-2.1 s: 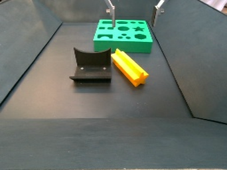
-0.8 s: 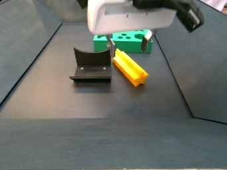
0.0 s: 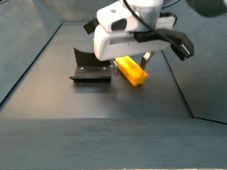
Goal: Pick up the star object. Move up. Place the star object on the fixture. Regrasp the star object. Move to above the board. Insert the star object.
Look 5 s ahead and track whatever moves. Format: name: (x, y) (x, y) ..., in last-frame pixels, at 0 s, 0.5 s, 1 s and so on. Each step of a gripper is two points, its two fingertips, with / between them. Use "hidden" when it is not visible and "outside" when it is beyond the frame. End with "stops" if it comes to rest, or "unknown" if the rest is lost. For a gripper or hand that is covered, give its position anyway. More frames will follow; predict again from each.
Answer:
yellow star-shaped peg: (129, 67) (127, 68) (127, 68) (127, 67) (128, 59) (129, 50) (130, 37) (129, 21) (121, 12) (108, 10) (98, 11)
gripper: (117, 74)/(140, 69) (124, 78)/(134, 75) (124, 78)/(134, 76) (124, 77)/(134, 75) (125, 73)/(136, 71) (125, 61)/(137, 59) (126, 47)/(138, 46) (128, 27)/(141, 26) (113, 19)/(127, 20) (100, 17)/(113, 18) (91, 17)/(105, 18)

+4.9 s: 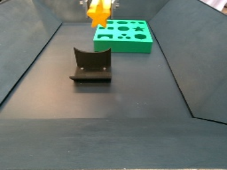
yellow star-shaped peg: (100, 10) (90, 15) (90, 18) (92, 35) (92, 47) (92, 52) stops
gripper: (92, 17)/(106, 18) (82, 23)/(97, 23) (83, 22)/(98, 22) (85, 41)/(99, 41) (86, 62)/(98, 62) (85, 66)/(97, 65) (77, 60)/(103, 60) (72, 40)/(101, 40) (69, 19)/(100, 19) outside outside

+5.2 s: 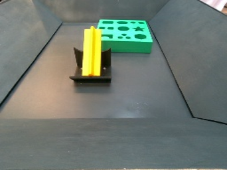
yellow star-shaped peg: (92, 52) (92, 52) (92, 52) (92, 52) (92, 52) (92, 52) (92, 52) (92, 45) (92, 36) (94, 23) (98, 5)
gripper: outside outside outside outside outside (76, 7)/(106, 4) (78, 29)/(105, 27) (80, 43)/(105, 41) (87, 35)/(99, 34) (89, 16)/(101, 14) outside

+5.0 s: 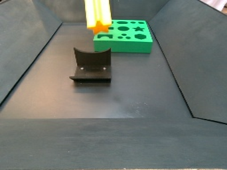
yellow star-shaped peg: (98, 5) (99, 0) hidden hidden hidden hidden hidden hidden (132, 0) (134, 1) (137, 4)

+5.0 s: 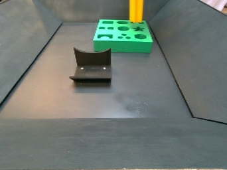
yellow star-shaped peg: (137, 4) (139, 8) (140, 10) (141, 11) (141, 11) (141, 11) (140, 11) (140, 12) (138, 13) (137, 15) (137, 16)
gripper: outside outside outside outside outside outside outside outside (135, 5)/(143, 5) (135, 10)/(143, 12) (135, 11)/(142, 13)

